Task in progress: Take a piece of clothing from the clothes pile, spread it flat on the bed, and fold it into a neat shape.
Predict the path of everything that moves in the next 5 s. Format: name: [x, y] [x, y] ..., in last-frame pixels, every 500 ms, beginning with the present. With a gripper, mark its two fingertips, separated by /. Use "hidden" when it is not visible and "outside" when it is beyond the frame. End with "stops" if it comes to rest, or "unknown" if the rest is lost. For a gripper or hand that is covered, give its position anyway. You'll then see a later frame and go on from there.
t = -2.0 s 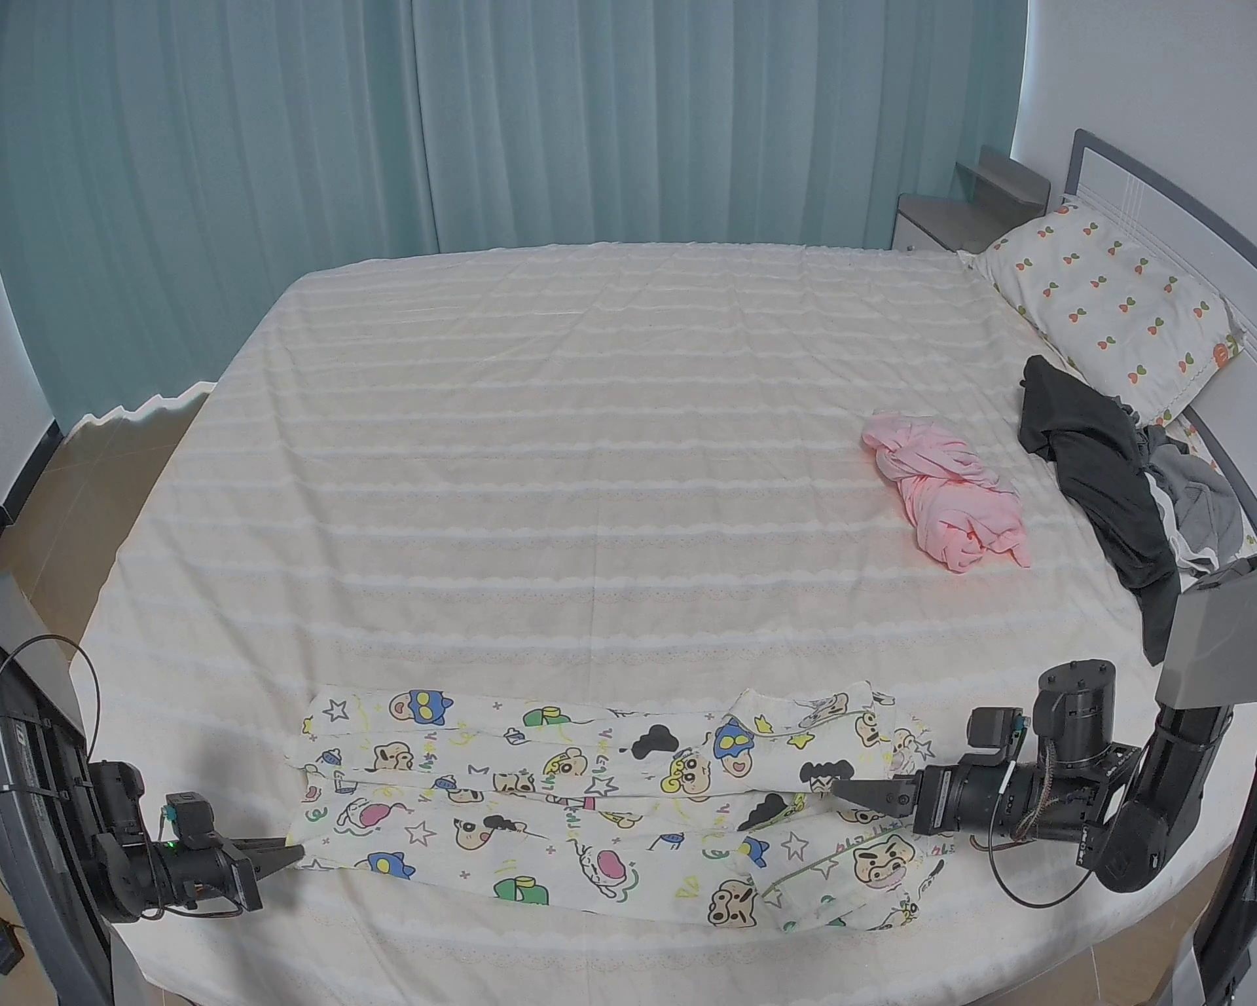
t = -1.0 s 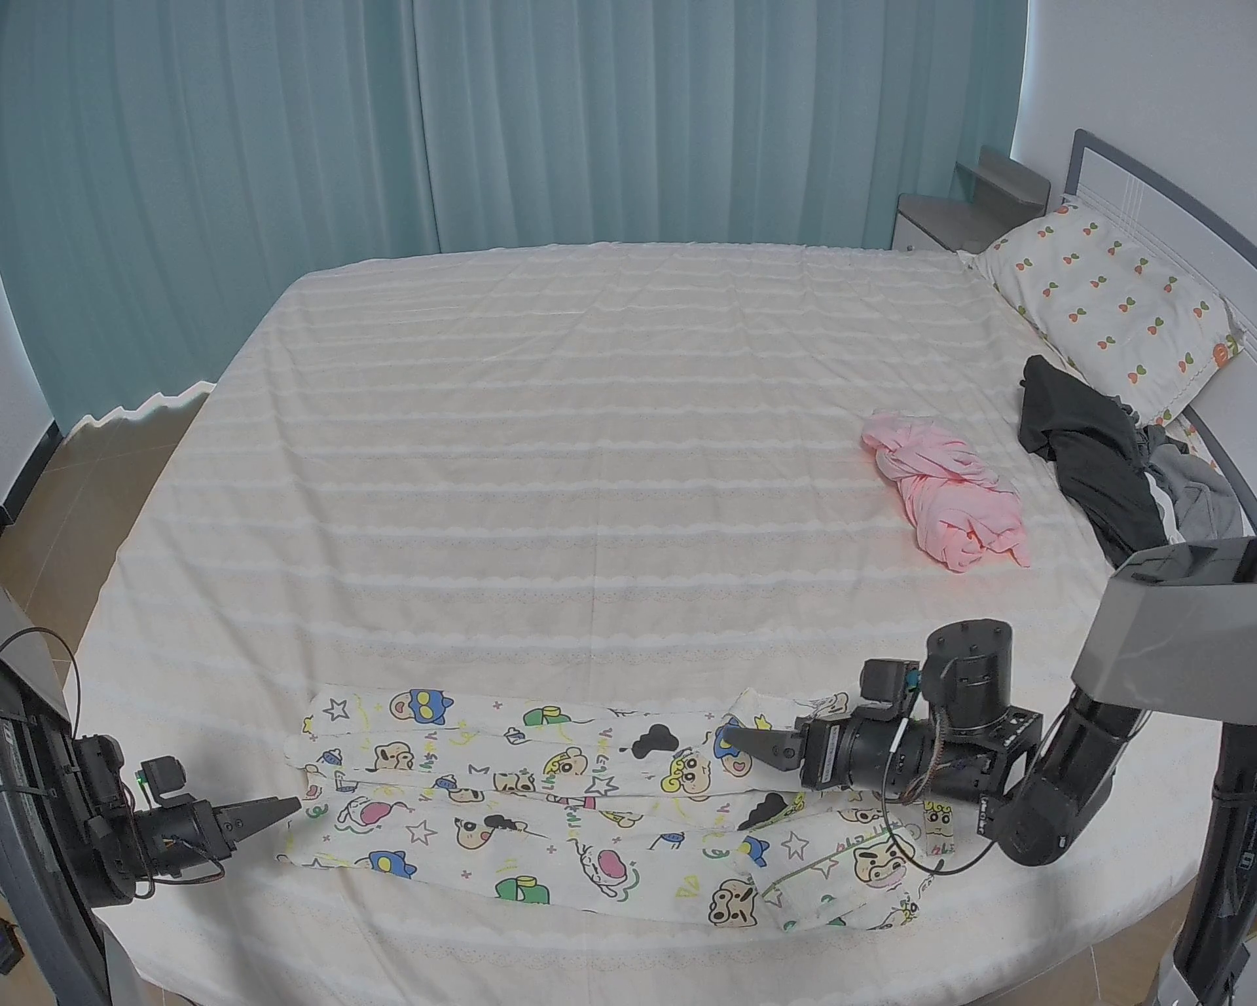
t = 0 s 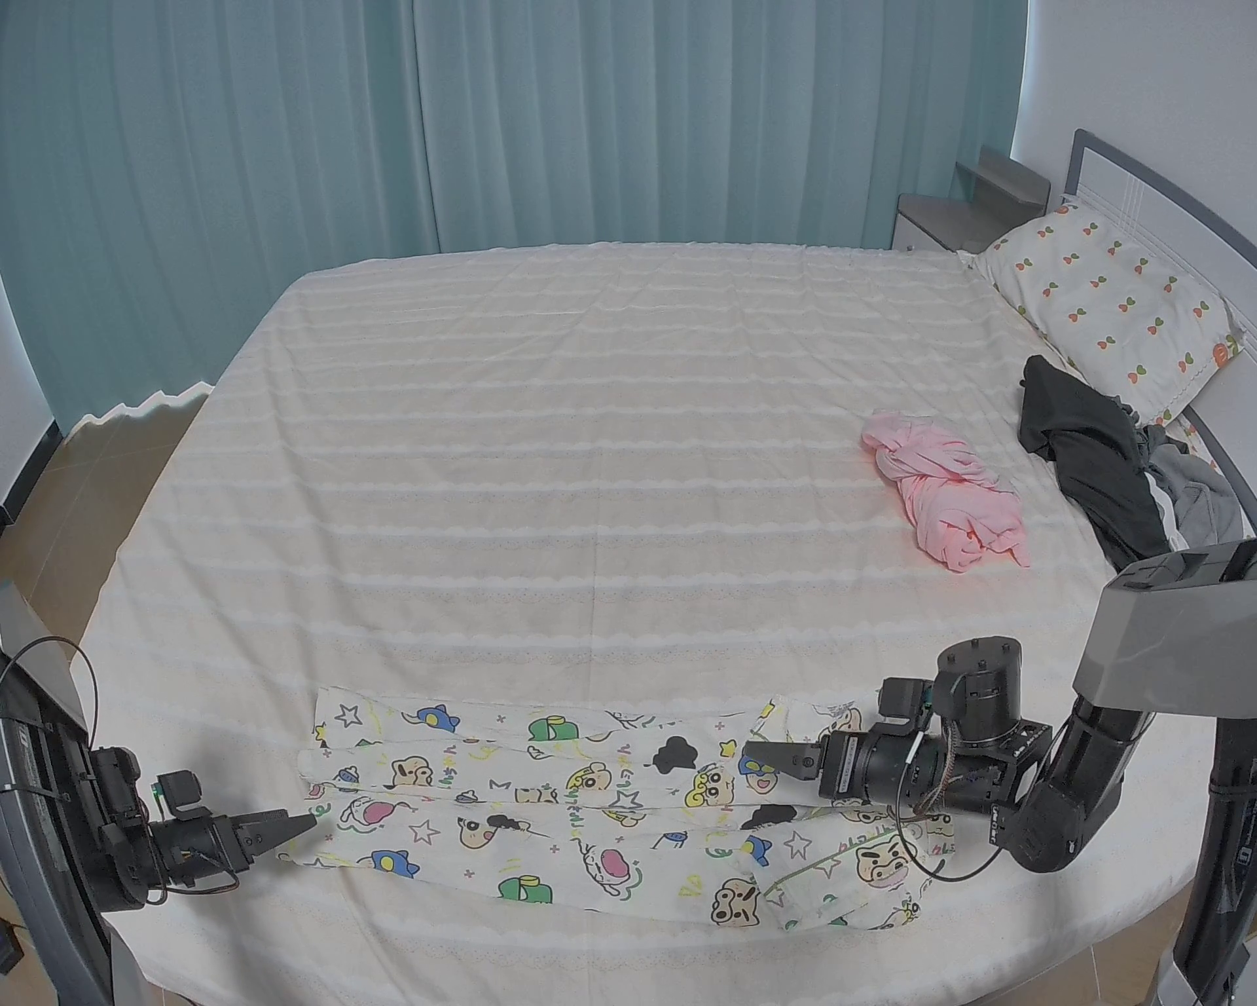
white cartoon-print shirt: [632, 810] [632, 810] [632, 810] [632, 810] [632, 810] [632, 810] [632, 810] [632, 810] [632, 810] [631, 810] [603, 809]
robot's left gripper: [285, 815]/[312, 818] [280, 804]/[304, 802] [272, 791]/[295, 784] [266, 742]/[305, 721] [291, 709]/[338, 685] [266, 722]/[327, 723] [278, 737]/[341, 762] [302, 761]/[364, 785] [324, 775]/[387, 795] [356, 804]/[360, 805] [324, 794]/[328, 795]
robot's right gripper: [752, 746]/[818, 749] [698, 749]/[768, 748] [740, 745]/[807, 747] [792, 743]/[852, 762] [862, 732]/[913, 752] [959, 653]/[1012, 688] [1016, 608]/[1064, 650] [1000, 634]/[1051, 670] stops

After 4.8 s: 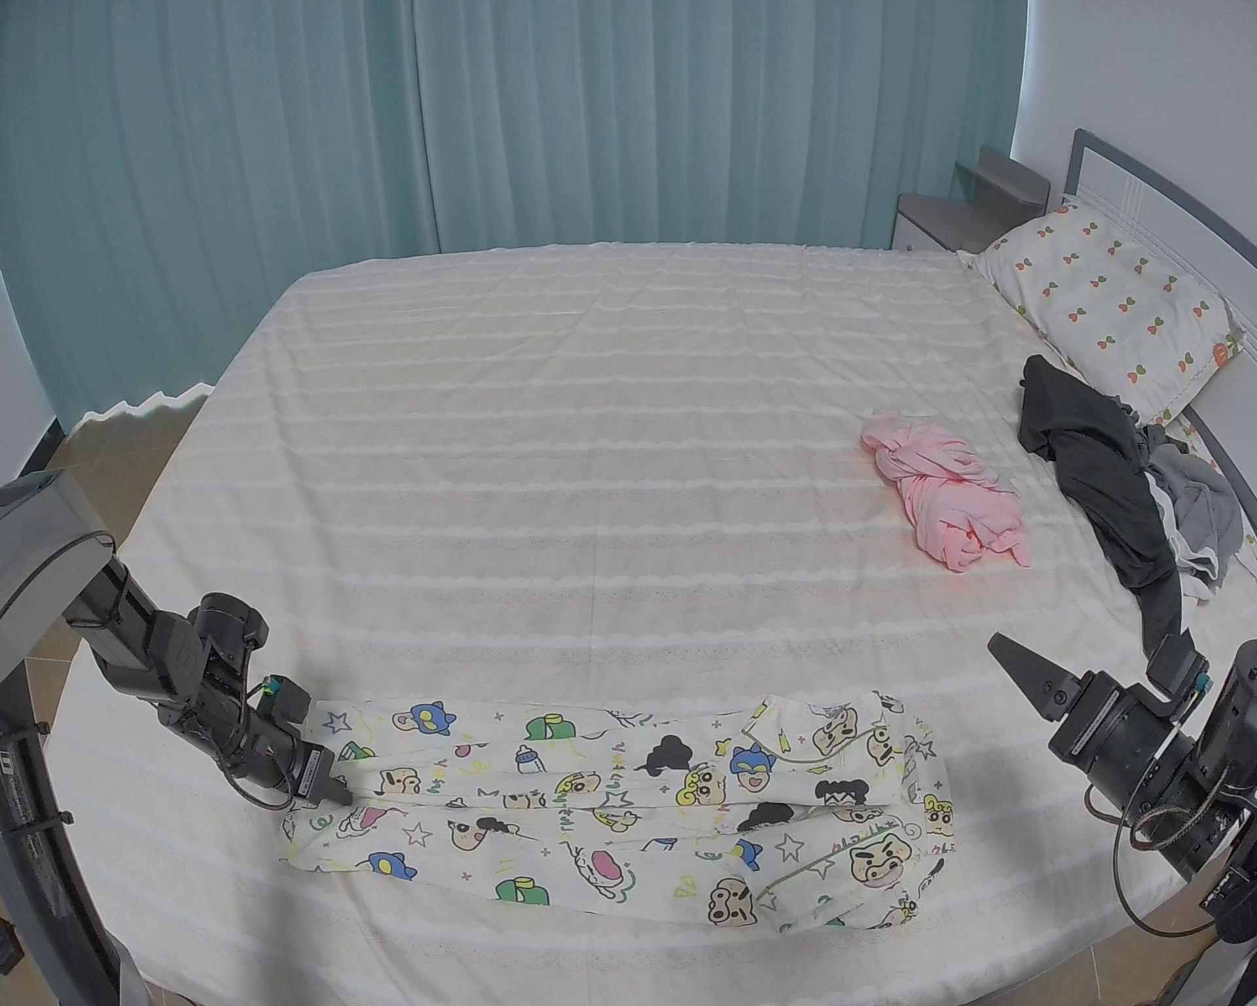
white cartoon-print shirt: [628, 810] [565, 807] [509, 805] [481, 803] [454, 802] [505, 803] [534, 806] [537, 804] [538, 802] [543, 780] [552, 753]
robot's left gripper: [343, 798]/[348, 800] [284, 780]/[288, 780] [185, 747]/[188, 747] [135, 723]/[137, 721] [220, 719]/[223, 718] [406, 704]/[412, 705] [556, 738]/[563, 738] [554, 752]/[635, 746] [497, 760]/[603, 751] [399, 802]/[496, 794] [383, 790]/[456, 784]
robot's right gripper: [997, 642]/[1049, 676] [1002, 638]/[1052, 673] [1003, 637]/[1052, 673] [1003, 637]/[1053, 673] [1002, 638]/[1052, 674] [1002, 638]/[1052, 674] [1001, 639]/[1051, 674] [1000, 640]/[1050, 675] [997, 647]/[1049, 682] [941, 701]/[1002, 717] [724, 703]/[810, 698]

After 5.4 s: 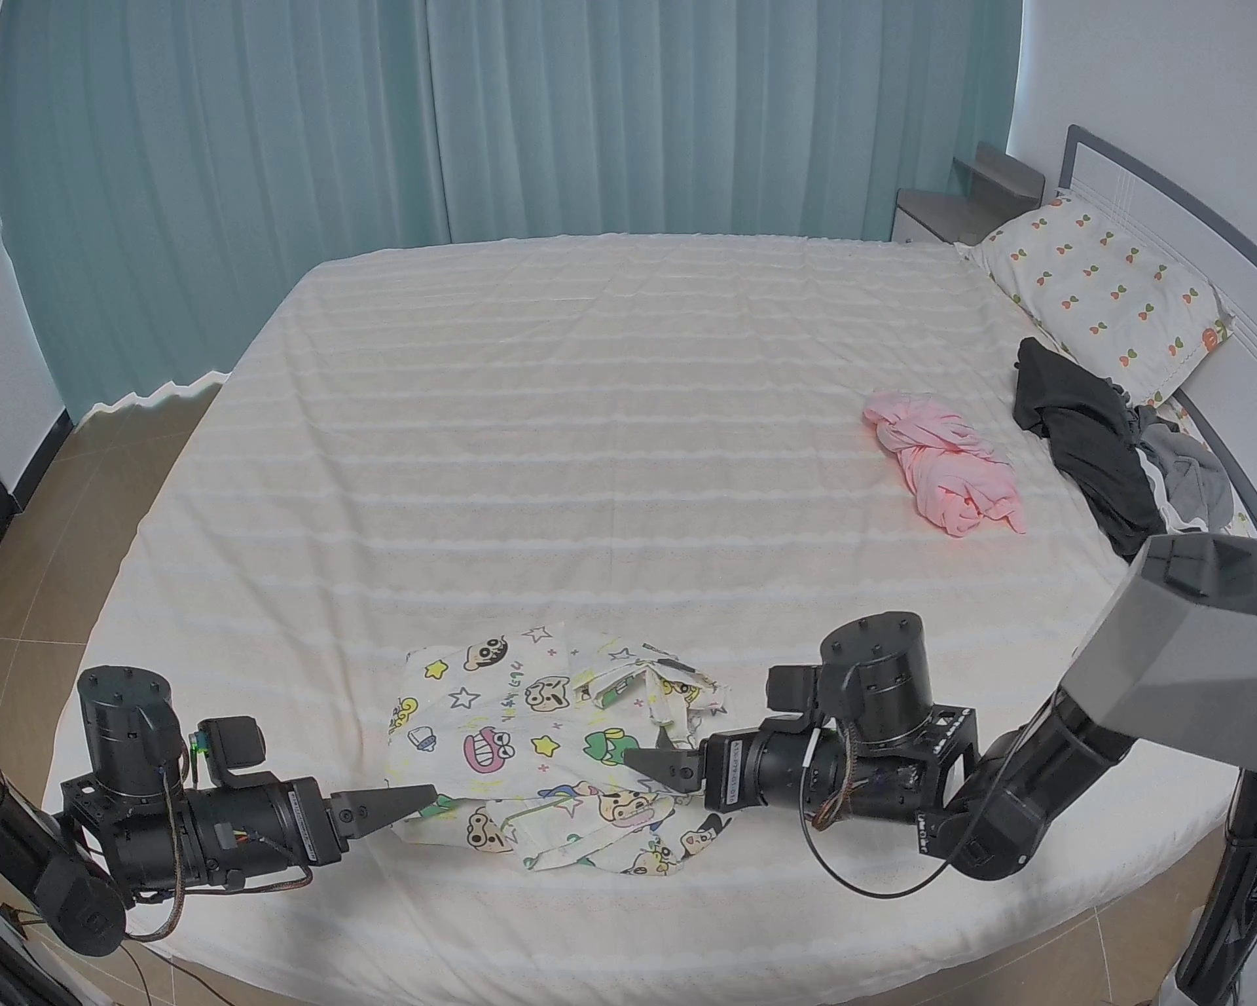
white cartoon-print shirt: [558, 749] [621, 749] [628, 757] [628, 757] [629, 757] [632, 760] [636, 765] stops
robot's left gripper: [364, 801]/[430, 791] [364, 807]/[430, 795] [368, 806]/[435, 794] [373, 815]/[440, 802] [374, 817]/[441, 803] [374, 817]/[441, 804] [379, 827]/[447, 813] [388, 842]/[456, 829] [424, 883]/[474, 863] [426, 891]/[475, 869] [426, 895]/[475, 873]
robot's right gripper: [629, 752]/[717, 742] [629, 772]/[716, 762] [684, 775]/[776, 759] [692, 781]/[783, 765] [717, 786]/[763, 779] [756, 793]/[761, 792] [779, 821]/[785, 820] [788, 849]/[804, 845] [751, 791]/[851, 771] [710, 771]/[805, 720] [698, 752]/[788, 699]

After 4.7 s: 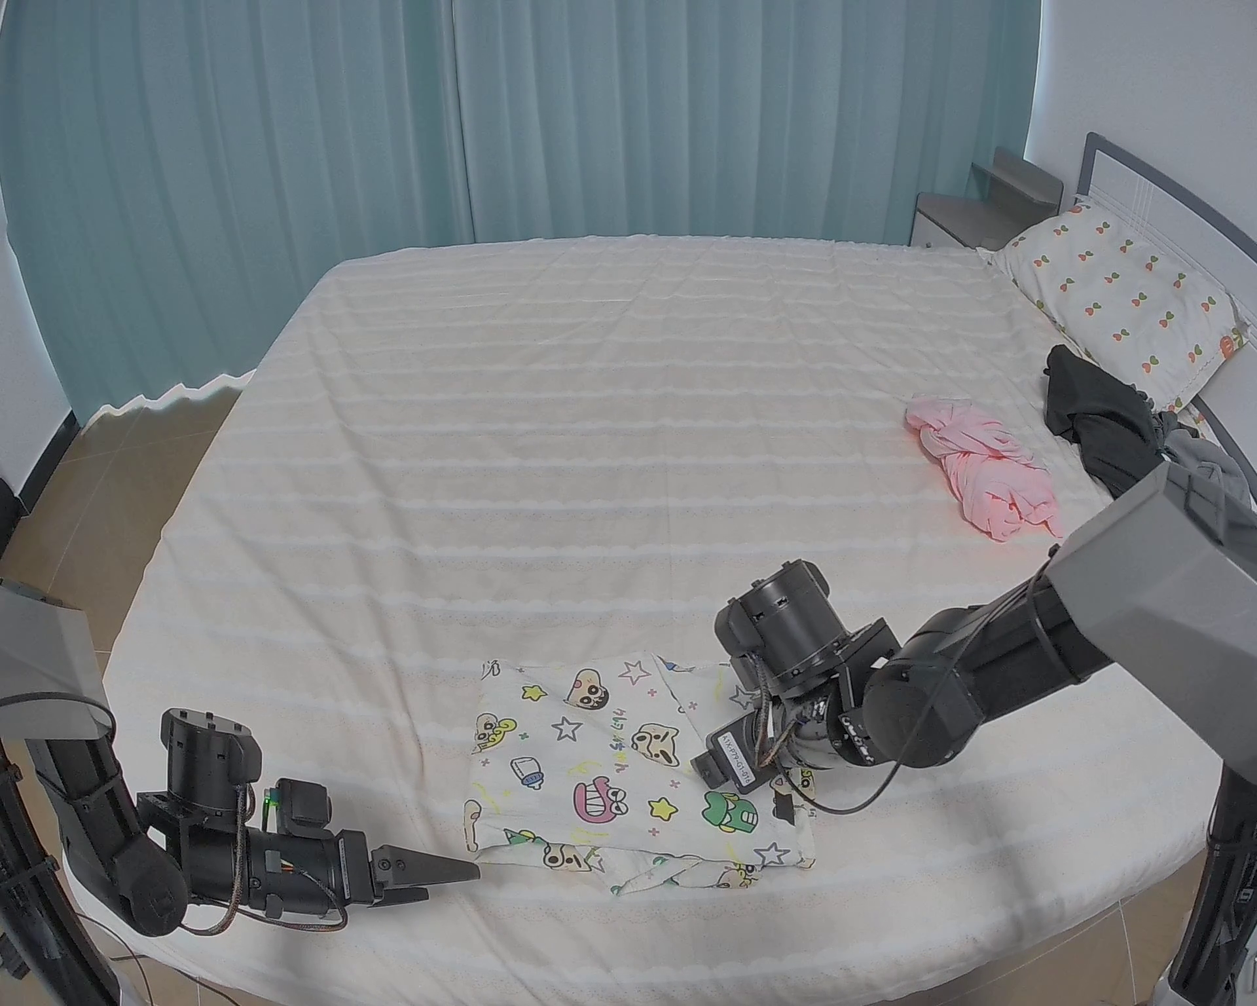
robot's right gripper: [700, 760]/[793, 706] [722, 721]/[810, 673] [765, 644]/[853, 613] [755, 670]/[847, 658] [729, 814]/[826, 810] [704, 837]/[800, 831] [756, 852]/[761, 852] [789, 879]/[794, 878] [771, 873]/[813, 867] [722, 738]/[812, 746] [710, 728]/[795, 738]

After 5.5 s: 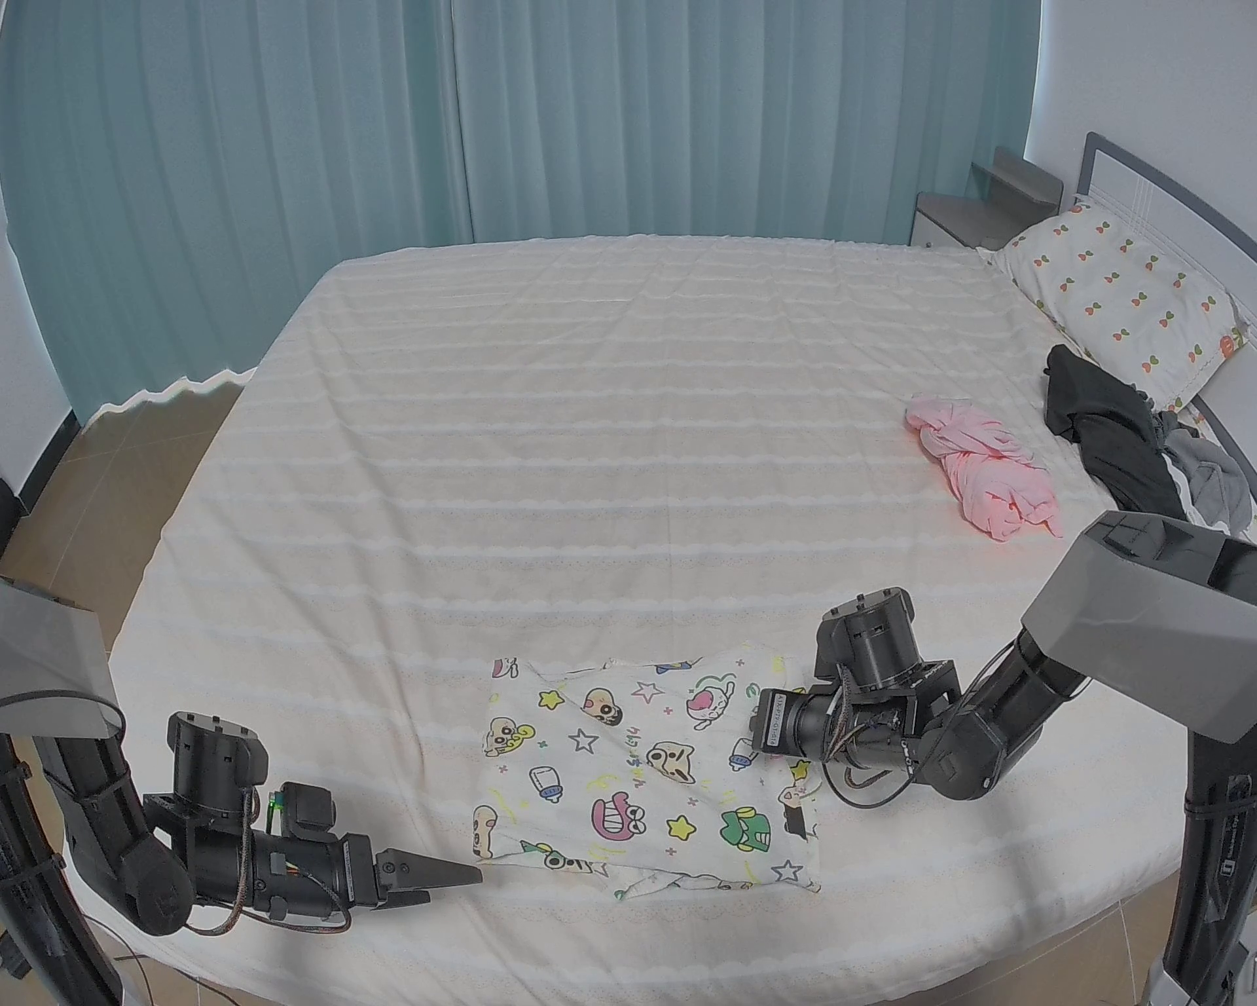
robot's left gripper: [428, 896]/[477, 875] [428, 896]/[477, 875] [428, 896]/[477, 875] [428, 896]/[478, 875] [428, 896]/[478, 874] [428, 896]/[478, 874] [384, 796]/[451, 766] [463, 745]/[537, 720] [497, 769]/[567, 746] [546, 776]/[564, 772] [550, 761]/[556, 759]
robot's right gripper: [754, 721]/[760, 722] [778, 688]/[782, 689] [790, 687]/[795, 688] [775, 701]/[785, 703] [734, 688]/[810, 707] [741, 663]/[817, 682] [758, 723]/[833, 731] [755, 773]/[826, 777] [717, 784]/[790, 786] [716, 788]/[734, 789] [720, 763]/[726, 764]

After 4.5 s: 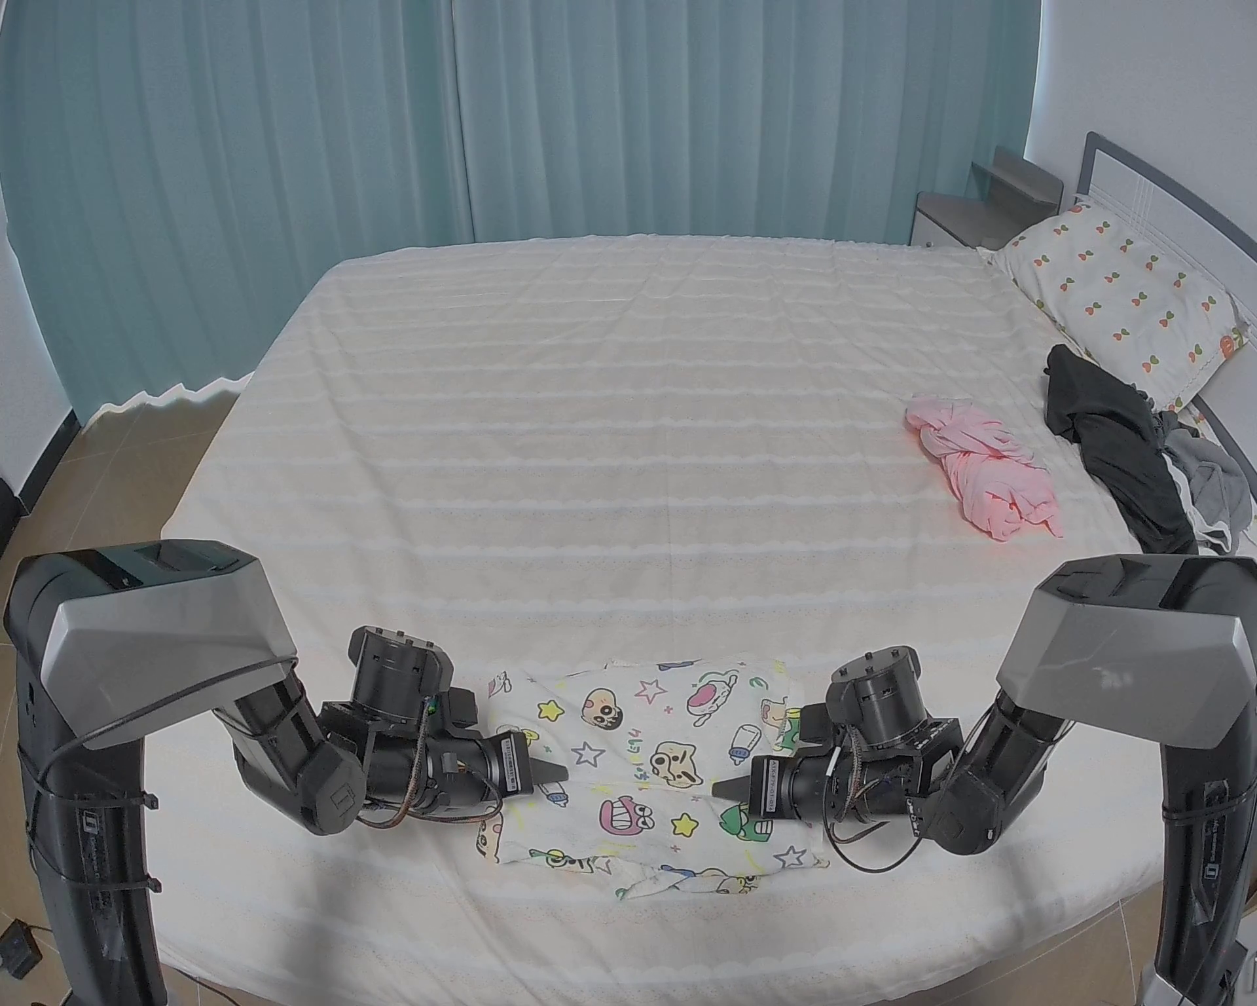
white cartoon-print shirt: [652, 776] [656, 774] [664, 772] [683, 769] [700, 763] [702, 778] [695, 801] [689, 809] stops
robot's left gripper: [546, 776]/[564, 772] [550, 761]/[556, 759] [571, 760]/[578, 757] [595, 758]/[602, 756] [616, 743]/[623, 740] [615, 755]/[623, 752] [587, 779]/[595, 777] [549, 824]/[585, 816] [496, 874]/[584, 864] [465, 893]/[556, 887] [337, 747]/[437, 730]
robot's right gripper: [716, 788]/[734, 789] [720, 763]/[726, 764] [732, 755]/[738, 756] [753, 746]/[760, 747] [770, 738]/[777, 739] [772, 747]/[778, 749] [768, 794]/[775, 794] [754, 817]/[787, 818] [762, 859]/[842, 849] [802, 880]/[887, 857] [923, 753]/[1014, 734]

